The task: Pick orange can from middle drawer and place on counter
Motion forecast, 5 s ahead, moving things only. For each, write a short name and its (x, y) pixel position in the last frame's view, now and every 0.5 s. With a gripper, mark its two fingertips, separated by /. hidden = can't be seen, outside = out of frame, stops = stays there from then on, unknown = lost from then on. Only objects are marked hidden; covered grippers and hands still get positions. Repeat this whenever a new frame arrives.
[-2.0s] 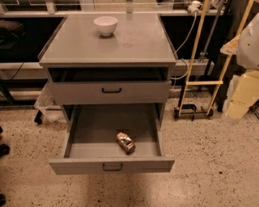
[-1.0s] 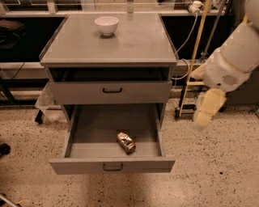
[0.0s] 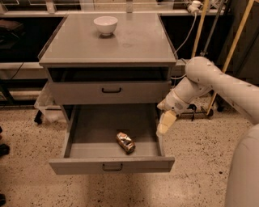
robot gripper with yellow fingers: (159, 135)/(158, 106) (156, 135)/(158, 108) (151, 136)/(155, 109) (137, 136)/(144, 111) (131, 136)/(140, 112) (125, 139)/(136, 116) (119, 150)/(132, 128) (118, 156)/(131, 135) (117, 149)/(132, 130) (115, 143)/(132, 127) (111, 146)/(127, 131)

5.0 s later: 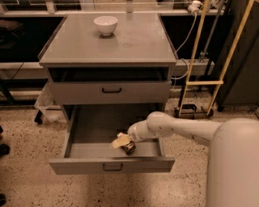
robot gripper with yellow fingers: (111, 146)/(127, 131) (108, 150)/(120, 135) (109, 153)/(120, 137) (103, 146)/(117, 134) (93, 140)/(110, 131) (95, 136)/(113, 129) (97, 131)/(115, 127) (104, 131)/(122, 129) (117, 132)/(136, 137) (116, 135)/(136, 140) (115, 138)/(135, 143)

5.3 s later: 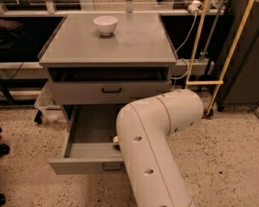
orange can: (126, 143) (126, 143) (126, 143) hidden hidden hidden hidden hidden hidden hidden (160, 72)
robot gripper with yellow fingers: (114, 140)/(134, 144) (115, 140)/(133, 145) (115, 141)/(131, 145) (119, 139)/(132, 144) (121, 135)/(133, 142) (123, 131)/(134, 138) (123, 119)/(136, 127) (128, 108)/(141, 116) (134, 97)/(146, 106) (142, 84)/(154, 94) (155, 63)/(166, 76)

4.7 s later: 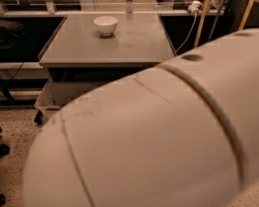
orange can: hidden (164, 61) (175, 28) (171, 9) hidden hidden hidden hidden hidden hidden hidden
robot gripper with yellow fingers: (145, 80)/(157, 90) (159, 51)/(170, 65) (170, 17)/(181, 33) (158, 0)/(171, 13) (140, 0)/(153, 10) (135, 14)/(147, 25) (130, 28)/(141, 41) (129, 27)/(141, 41) (126, 26)/(143, 43) (122, 24)/(146, 45) (127, 21)/(153, 44)

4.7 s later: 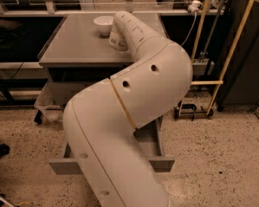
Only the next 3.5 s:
robot gripper with yellow fingers: (121, 23)/(147, 45) (131, 20)/(156, 44) (140, 16)/(166, 43) (163, 16)/(189, 47) (170, 13)/(196, 45) (170, 14)/(200, 45) (171, 8)/(209, 39) (170, 1)/(214, 32)

